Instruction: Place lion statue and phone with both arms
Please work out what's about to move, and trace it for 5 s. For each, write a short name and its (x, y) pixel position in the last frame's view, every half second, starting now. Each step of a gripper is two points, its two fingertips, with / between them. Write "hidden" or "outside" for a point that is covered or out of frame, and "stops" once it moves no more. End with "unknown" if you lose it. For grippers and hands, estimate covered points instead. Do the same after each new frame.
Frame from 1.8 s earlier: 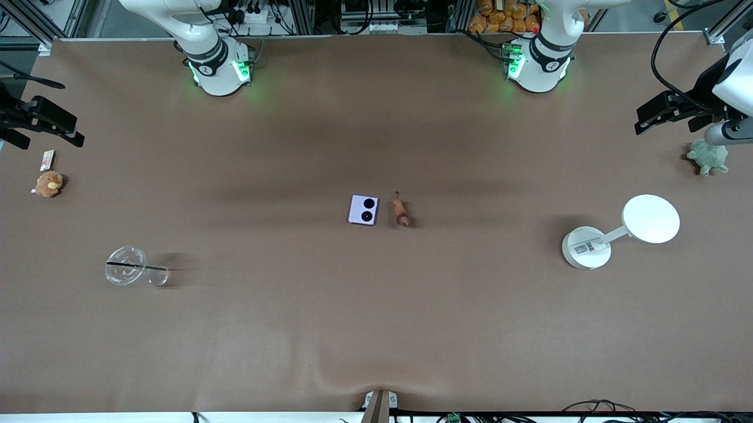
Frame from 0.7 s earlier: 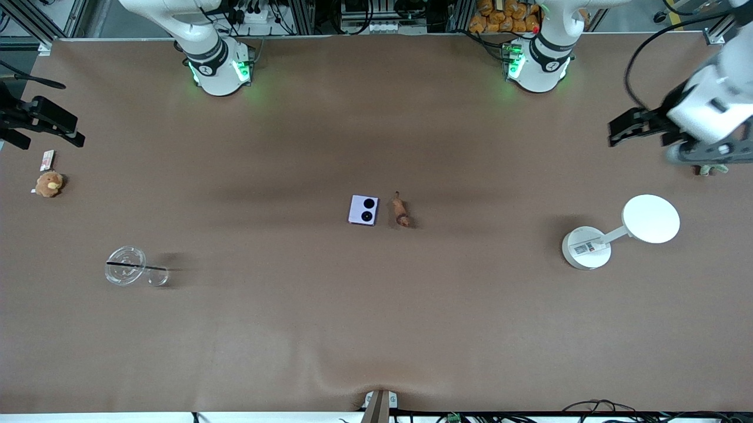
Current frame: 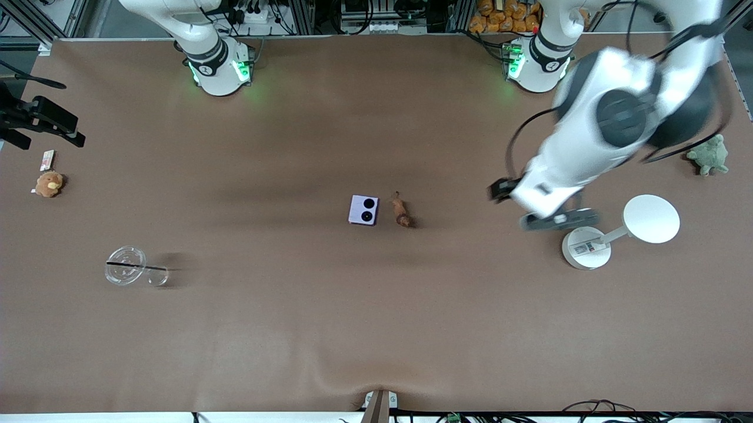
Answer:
robot's left gripper: (500, 200)/(541, 197) (423, 229)/(458, 224) (386, 228)/(418, 222) (392, 224)/(413, 219) (403, 228)/(415, 225) (458, 253)/(471, 252) (513, 257)/(527, 257) (528, 259)/(541, 259) (543, 259)/(556, 259) (548, 259)/(561, 259) (542, 259)/(567, 260)
robot's right gripper: (33, 146)/(83, 143) (37, 148)/(87, 145) (103, 169)/(150, 161) (176, 194)/(215, 182) (245, 225)/(279, 214) (294, 217)/(328, 215) (329, 221)/(362, 220) (342, 220)/(373, 219) (341, 220)/(372, 220) (344, 217)/(374, 217) (346, 216)/(376, 216)

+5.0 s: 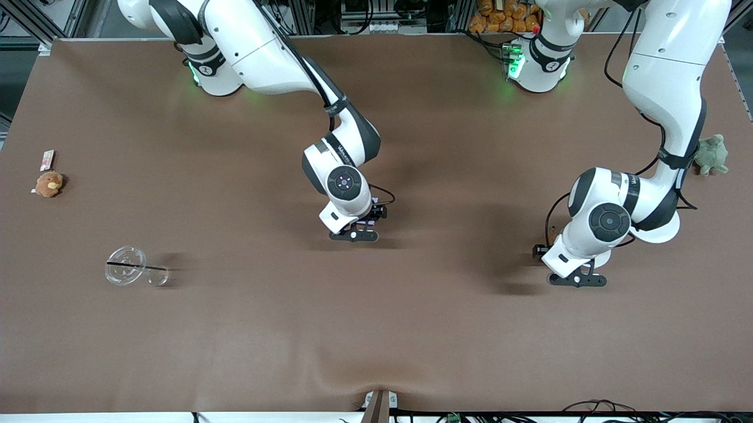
lavender flip phone: (364, 210) hidden (353, 221) (283, 249) (244, 261) (217, 268) (193, 274) stops
robot's left gripper: (541, 259)/(567, 260) (536, 260)/(571, 261) (530, 253)/(567, 254) (519, 246)/(558, 248) (509, 244)/(549, 245) (519, 244)/(560, 244) (538, 249)/(580, 251) (548, 235)/(593, 237) (575, 211)/(623, 210) (598, 196)/(648, 192) (602, 183)/(653, 179)
robot's right gripper: (346, 216)/(376, 216) (350, 214)/(375, 214) (341, 224)/(367, 226) (263, 256)/(292, 261) (184, 274)/(215, 275) (173, 280)/(202, 279) (177, 280)/(205, 280) (178, 282)/(205, 281) (175, 283)/(207, 282) (173, 291)/(206, 290) (147, 279)/(184, 278)

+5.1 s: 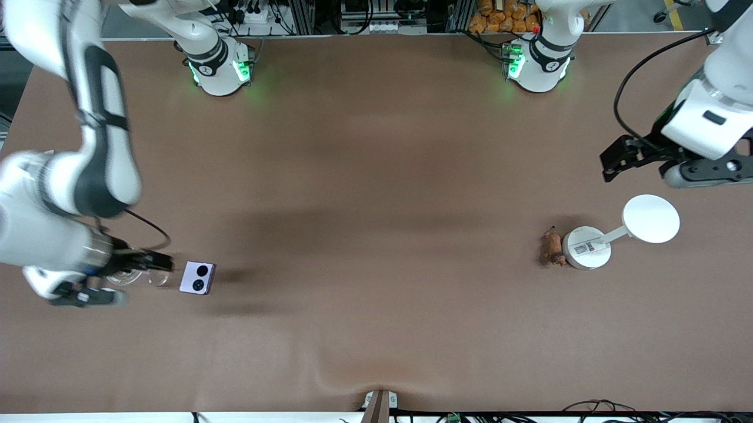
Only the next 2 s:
robot's left gripper: (608, 180)/(660, 176) (639, 154)/(691, 150) (641, 139)/(693, 134) (634, 133)/(685, 129) (639, 125)/(688, 120)
robot's right gripper: (134, 270)/(171, 268) (62, 203)/(105, 199) (53, 157)/(98, 153) (49, 144)/(95, 142) (45, 143)/(92, 141)

